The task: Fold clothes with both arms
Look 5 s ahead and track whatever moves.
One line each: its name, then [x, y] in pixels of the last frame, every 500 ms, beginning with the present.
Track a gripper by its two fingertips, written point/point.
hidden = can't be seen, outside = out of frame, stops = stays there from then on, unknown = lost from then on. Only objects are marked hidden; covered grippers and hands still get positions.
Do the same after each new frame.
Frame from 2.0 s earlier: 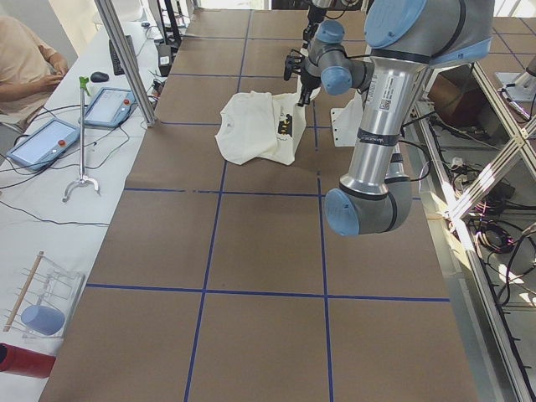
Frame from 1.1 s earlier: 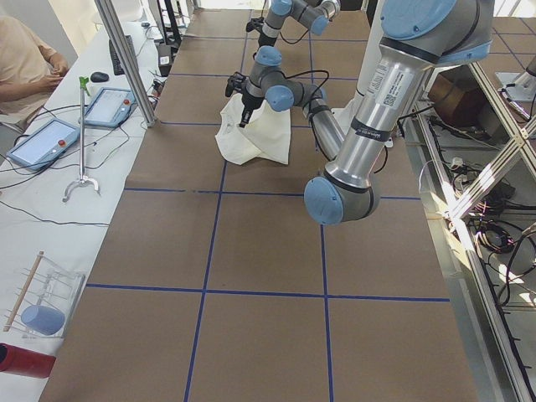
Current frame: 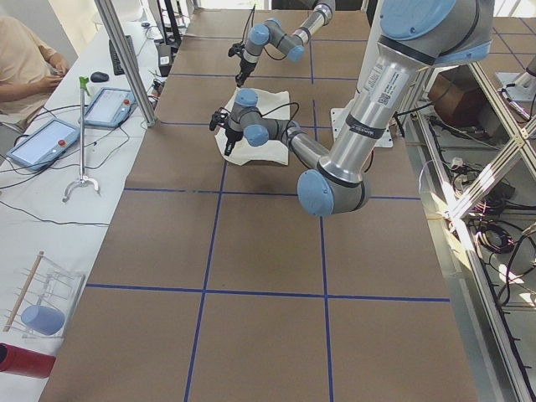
cream T-shirt: [254, 126] [254, 126] [254, 126] [254, 126] [254, 126] [254, 126] [254, 126] [254, 126] [252, 128] [249, 130] [244, 133]
robot's left gripper: [227, 155]/[227, 154] [235, 155]/[242, 143] [267, 161]/[274, 145] [286, 162]/[288, 153] [287, 163]/[289, 154] [286, 165]/[289, 156] [284, 165]/[286, 156] [283, 165]/[285, 157] [284, 164]/[285, 158] [278, 160]/[278, 160] [243, 169]/[244, 169]
robot's right gripper: [239, 86]/[240, 85] [239, 83]/[245, 74] stops

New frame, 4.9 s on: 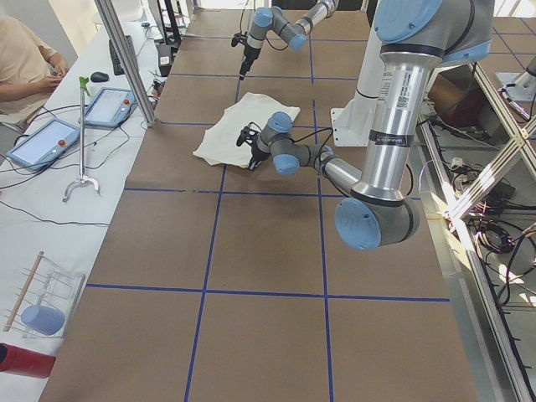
cream T-shirt: [246, 132] [233, 136] [222, 139] [220, 141] [220, 141] [220, 141] [221, 141] [221, 141] [225, 138] [236, 131] [249, 123]
robot's left gripper: [251, 168]/[251, 168] [200, 168]/[200, 168] [173, 160]/[174, 159] [175, 162]/[184, 152] [180, 162]/[192, 149] [181, 164]/[193, 150] [181, 165]/[193, 151] [182, 166]/[193, 152] [182, 166]/[193, 152] [184, 165]/[195, 151] [192, 159]/[202, 145]
robot's right gripper: [241, 80]/[247, 72] [241, 80]/[247, 71] [242, 78]/[248, 71] [242, 89]/[249, 82] [242, 106]/[249, 99] [245, 115]/[252, 108] [248, 117]/[253, 111] [249, 116]/[250, 114] [250, 114]/[250, 114] [263, 105]/[264, 105] [278, 101]/[279, 100]

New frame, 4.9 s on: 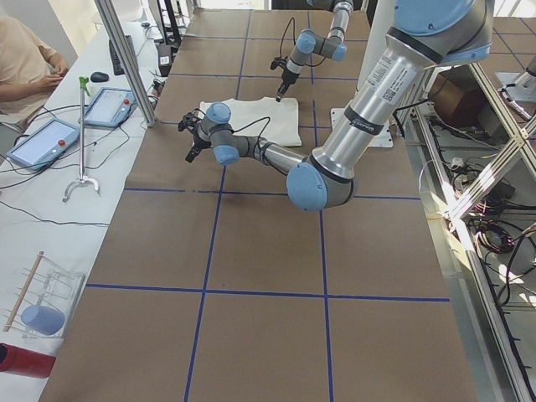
robot's left gripper: [189, 161]/[200, 147] [218, 150]/[226, 133] [269, 145]/[272, 126] [297, 147]/[295, 134] [302, 145]/[299, 134] [302, 145]/[299, 135] [302, 146]/[299, 136] [302, 146]/[299, 137] [301, 144]/[299, 138] [300, 139]/[300, 139] [300, 136]/[300, 135]
robot's right gripper: [277, 101]/[277, 101] [280, 96]/[283, 92] [282, 87]/[287, 83] [282, 86]/[287, 82] [282, 86]/[287, 82] [282, 86]/[287, 82] [282, 86]/[287, 82] [282, 86]/[287, 82] [282, 86]/[287, 82] [282, 89]/[287, 84] [281, 97]/[286, 93]

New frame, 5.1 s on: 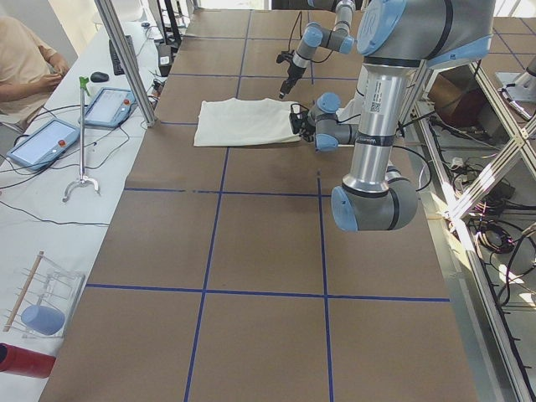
cream T-shirt: [247, 122] [247, 122] [247, 122] [247, 122] [247, 122] [247, 122] [247, 122] [248, 122] [249, 121] [254, 121] [259, 122]
robot's left gripper: [300, 135]/[300, 135] [300, 134]/[300, 133] [300, 133]/[300, 133] [300, 132]/[300, 132] [300, 132]/[300, 132] [300, 132]/[300, 131] [300, 131]/[300, 131] [300, 131]/[300, 130] [303, 120]/[303, 120] [313, 101]/[313, 100] [303, 100]/[303, 100]
robot's right gripper: [281, 98]/[286, 93] [280, 102]/[285, 97] [280, 103]/[284, 99] [280, 106]/[284, 102] [281, 104]/[282, 102] [280, 105]/[283, 102] [281, 105]/[284, 102] [282, 104]/[282, 104] [283, 98]/[283, 98] [299, 83]/[299, 82] [291, 83]/[291, 83]

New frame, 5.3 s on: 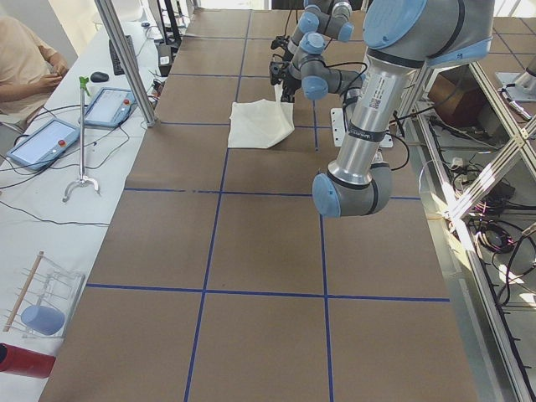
robot's left gripper: [281, 101]/[281, 101] [260, 108]/[260, 107] [247, 118]/[247, 118] [239, 129]/[239, 128] [233, 132]/[233, 132] [226, 135]/[228, 126] [217, 140]/[224, 124] stops
robot's right gripper: [277, 84]/[278, 83] [261, 91]/[261, 91] [252, 99]/[252, 99] [252, 101]/[252, 101] [252, 101]/[252, 101] [248, 100]/[251, 95] [248, 96]/[255, 87] [253, 104]/[258, 94] [250, 107]/[254, 97] [246, 101]/[247, 99] [244, 99]/[244, 98]

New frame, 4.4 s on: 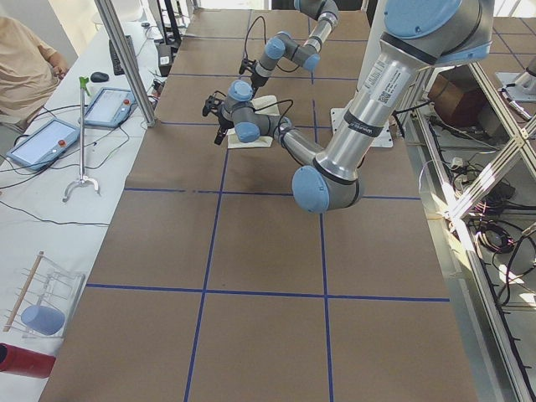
robot's left gripper: [217, 143]/[225, 127] [218, 143]/[225, 127] [218, 143]/[225, 127] [223, 140]/[230, 125] [246, 135]/[255, 118] [254, 131]/[261, 113] [252, 136]/[256, 117] [262, 133]/[265, 114] [267, 127]/[271, 108] [272, 127]/[276, 108] [283, 131]/[288, 112]
robot's right gripper: [247, 103]/[248, 98] [246, 99]/[246, 99] [238, 101]/[239, 100] [229, 100]/[233, 92] [224, 84]/[228, 76] [224, 80]/[228, 72] stops

